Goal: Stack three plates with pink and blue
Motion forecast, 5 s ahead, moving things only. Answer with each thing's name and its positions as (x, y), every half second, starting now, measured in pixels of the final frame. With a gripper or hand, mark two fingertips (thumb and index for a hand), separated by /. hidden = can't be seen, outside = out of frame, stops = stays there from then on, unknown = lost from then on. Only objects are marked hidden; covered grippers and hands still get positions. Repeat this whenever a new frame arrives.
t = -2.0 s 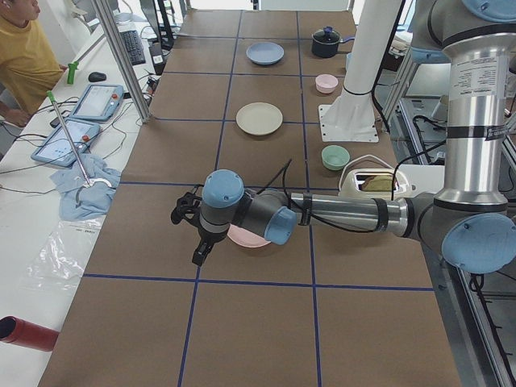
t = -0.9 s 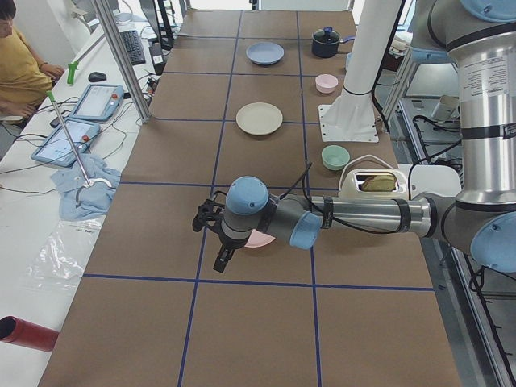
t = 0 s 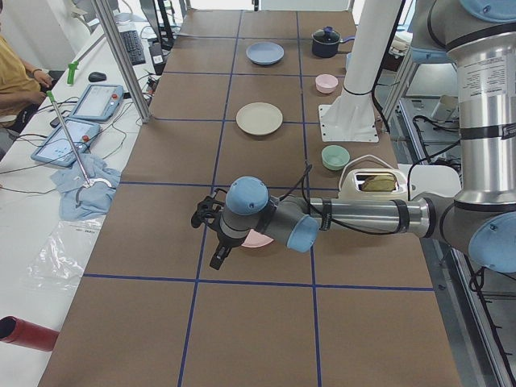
pink plate: (252, 221) (252, 221) (252, 221) (252, 221) (252, 221) (252, 215) (253, 201) (255, 186) (262, 131) (264, 115) (264, 106)
human hand on the left: (39, 94)/(44, 98) (38, 97)/(42, 101) (37, 101)/(41, 105) (37, 102)/(40, 107) (36, 103)/(39, 108) (35, 103)/(38, 108) (35, 104)/(38, 109) (35, 104)/(37, 110) (31, 108)/(34, 113) (20, 123)/(24, 128) (13, 134)/(16, 140)
robot's left gripper: (217, 262)/(232, 238) (216, 259)/(231, 235) (221, 268)/(233, 243) (229, 260)/(239, 235) (244, 253)/(252, 230) (252, 256)/(259, 235) (253, 253)/(257, 240) (251, 217)/(251, 215) (256, 154)/(256, 153) (267, 126)/(266, 125) (264, 125)/(264, 123)
robot's right gripper: (256, 10)/(254, 3) (258, 9)/(256, 3) (258, 9)/(256, 2) (259, 11)/(258, 4) (260, 12)/(258, 6) (260, 13)/(258, 7) (260, 13)/(258, 8) (260, 14)/(258, 9) stops

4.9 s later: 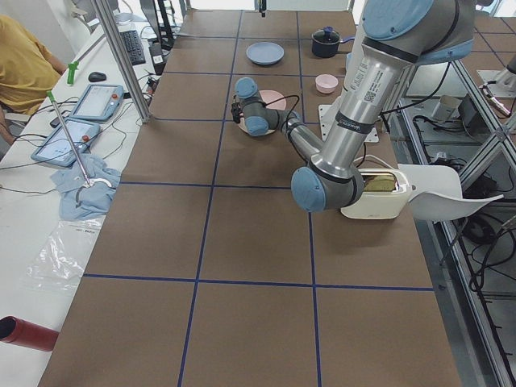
pink plate: (264, 105) (262, 111) (259, 118) stops
blue plate: (264, 53) (264, 53) (264, 53) (264, 53) (264, 53) (264, 53) (261, 53) (259, 61) (262, 84) (264, 100) (262, 106)
human hand on the left: (11, 135)/(15, 141) (18, 129)/(20, 135) (24, 122)/(24, 128) stops
robot's left gripper: (265, 124)/(265, 123) (263, 126)/(262, 116) (257, 123)/(255, 105) (255, 124)/(253, 105) (255, 124)/(253, 105) (254, 124)/(253, 106) (255, 125)/(253, 107) (252, 134)/(253, 115) (246, 147)/(249, 128) stops
robot's right gripper: (264, 16)/(262, 11) (264, 17)/(262, 13) (265, 23)/(263, 19) (262, 37)/(259, 32) (259, 43)/(257, 39) (259, 45)/(258, 44) (258, 44)/(258, 44) (256, 46)/(256, 46) (261, 72)/(261, 72) (266, 91)/(266, 91) (265, 95)/(265, 94)

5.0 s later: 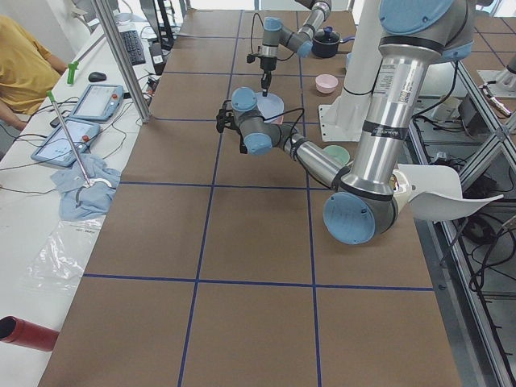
robot's left gripper: (245, 150)/(248, 130) (245, 150)/(248, 131) (237, 166)/(243, 147) (224, 203)/(237, 183) (217, 234)/(232, 213) (220, 247)/(234, 223) (222, 256)/(235, 231) (221, 265)/(233, 240) (221, 270)/(233, 244) (226, 267)/(237, 241) (228, 262)/(239, 236)
robot's right gripper: (265, 95)/(265, 94) (263, 96)/(265, 94) (253, 75)/(256, 70) (253, 42)/(253, 36) (261, 17)/(259, 10) (265, 11)/(264, 5) stops

